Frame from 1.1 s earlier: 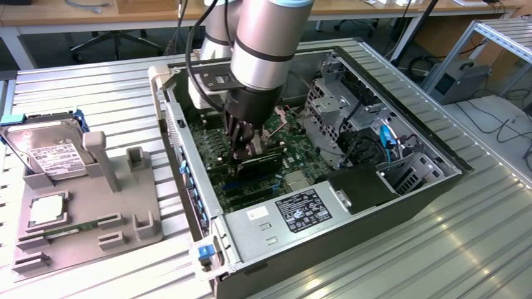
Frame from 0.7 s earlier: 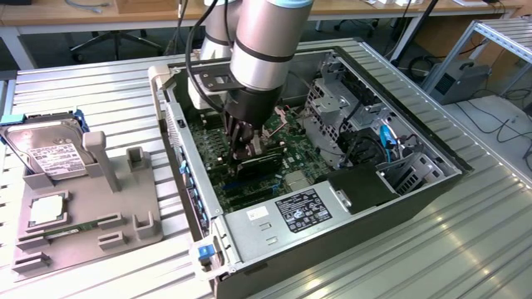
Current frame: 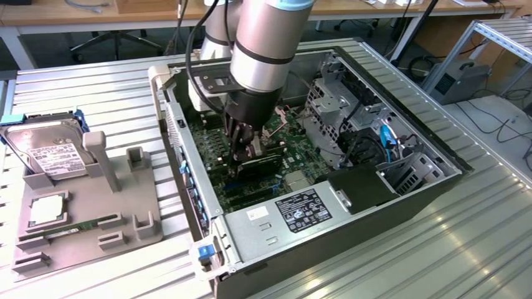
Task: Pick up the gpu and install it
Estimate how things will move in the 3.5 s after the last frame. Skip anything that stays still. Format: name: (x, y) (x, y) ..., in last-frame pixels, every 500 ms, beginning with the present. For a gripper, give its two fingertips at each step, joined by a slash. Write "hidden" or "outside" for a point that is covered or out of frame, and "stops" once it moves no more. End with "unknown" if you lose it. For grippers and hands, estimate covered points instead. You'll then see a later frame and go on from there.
gripper: (233, 164)/(233, 164) (233, 162)/(234, 162) (234, 158)/(234, 159) (235, 158)/(235, 158) (239, 157)/(239, 157) (245, 155)/(245, 156) (250, 154)/(250, 154) (253, 153)/(253, 154)

